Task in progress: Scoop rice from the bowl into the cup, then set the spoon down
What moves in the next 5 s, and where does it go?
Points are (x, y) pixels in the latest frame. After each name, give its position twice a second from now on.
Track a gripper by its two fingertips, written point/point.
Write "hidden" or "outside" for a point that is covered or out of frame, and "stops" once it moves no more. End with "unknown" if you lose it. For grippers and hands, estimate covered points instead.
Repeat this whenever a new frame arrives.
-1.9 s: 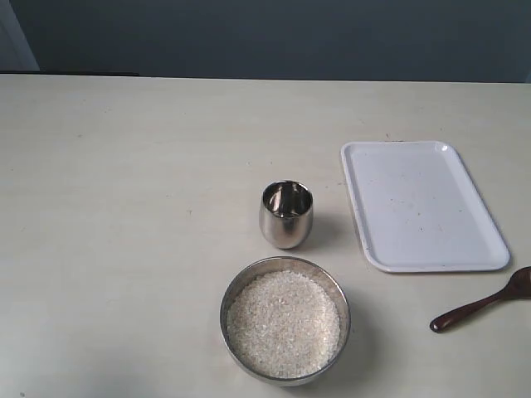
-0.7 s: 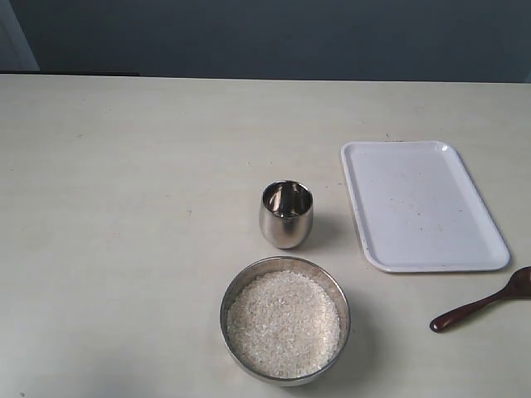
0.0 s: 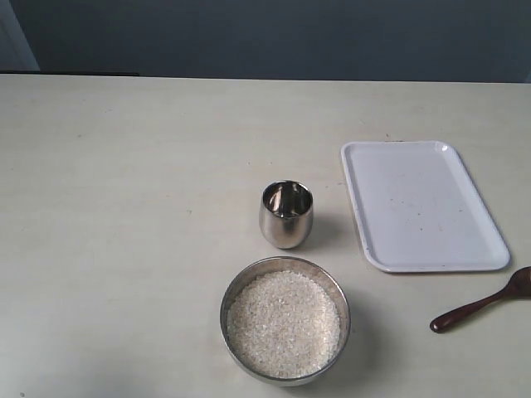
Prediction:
robot's right gripper: outside outside (526, 215)/(526, 215) (487, 244)/(526, 282) (489, 283)/(521, 324) (475, 289)/(504, 328) (478, 294)/(492, 313) (470, 278)/(499, 313) (468, 290)/(497, 324) (466, 296)/(493, 330) (475, 312)/(482, 321)

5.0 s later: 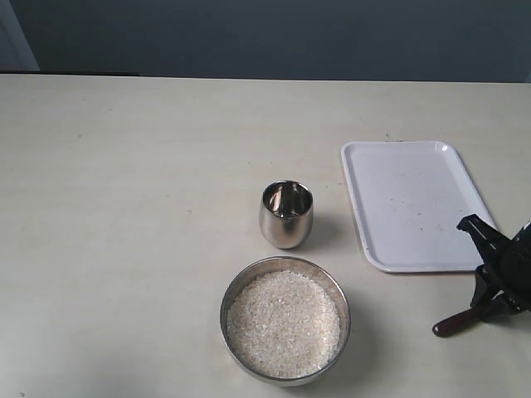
dark wooden spoon: (490, 307) (518, 327) hidden (529, 41) (427, 124) hidden hidden hidden hidden (363, 241) (363, 248)
robot's right gripper: (475, 312)/(482, 321) (514, 329)/(524, 336) outside outside (433, 143)/(438, 133) (403, 219)/(404, 208) (414, 124)/(413, 112) (372, 181)/(369, 170) (369, 269)/(364, 257) (373, 245)/(370, 233) (384, 292)/(379, 280)

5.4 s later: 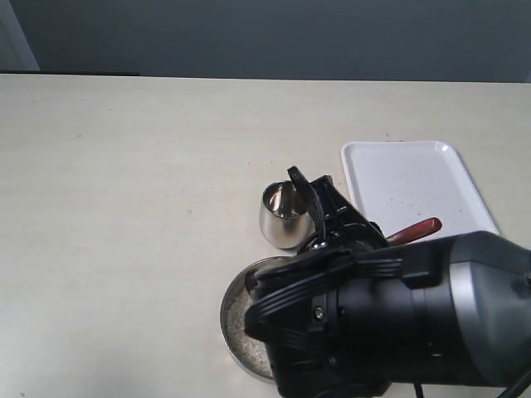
dark wooden spoon: (363, 253) (353, 259) (343, 265) (326, 268) (317, 266) (324, 266) (333, 272) (342, 277) hidden hidden (352, 227)
robot's right gripper: (374, 256)/(368, 245) (368, 249)/(362, 239) (354, 264)/(346, 255) (324, 257)/(317, 247) (328, 271)/(321, 261) (355, 250)/(349, 240) (366, 275)/(359, 266) (367, 289)/(360, 279) (364, 292)/(356, 283) (328, 286)/(323, 275) (359, 238)/(356, 228)

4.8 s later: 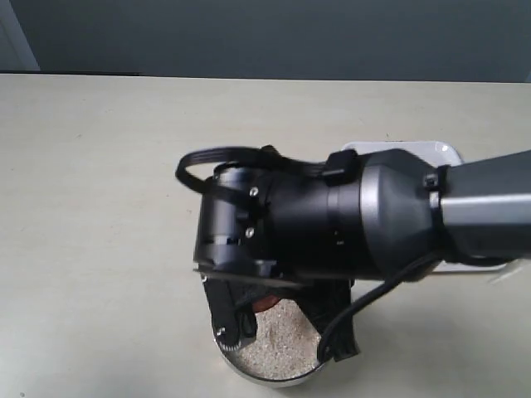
dark wooden spoon: (322, 269) (367, 206) (387, 173) (369, 146) (355, 142) (348, 141) (342, 140) hidden (339, 140) (336, 138) (333, 136)
robot's right gripper: (334, 280)/(330, 269) (394, 192)/(391, 182) (415, 178)/(412, 168) (381, 151)/(378, 142) (373, 148)/(371, 140) (368, 143)/(365, 134) (363, 159)/(360, 150) (357, 135)/(353, 127) (356, 141)/(352, 133) (353, 133)/(349, 124) (340, 139)/(336, 131)

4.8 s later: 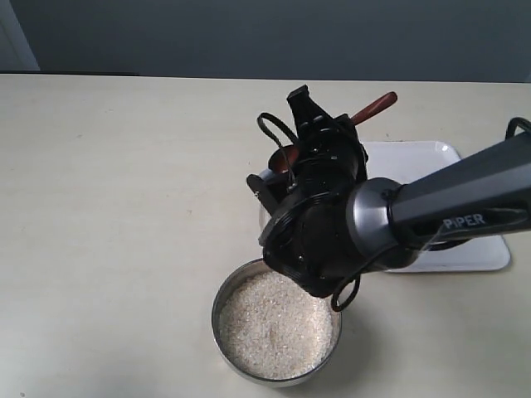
dark wooden spoon: (333, 133) (333, 139) (333, 143) hidden (389, 83) (400, 104) (417, 139) (406, 189) stops
robot's right gripper: (344, 127)/(340, 119) (339, 147)/(336, 139) (345, 132)/(342, 124) (370, 137)/(372, 127) (359, 113)/(367, 107) (435, 99)/(445, 98) (408, 161)/(422, 160) (414, 180)/(433, 179) (459, 65)/(459, 65) (527, 25)/(527, 25) outside

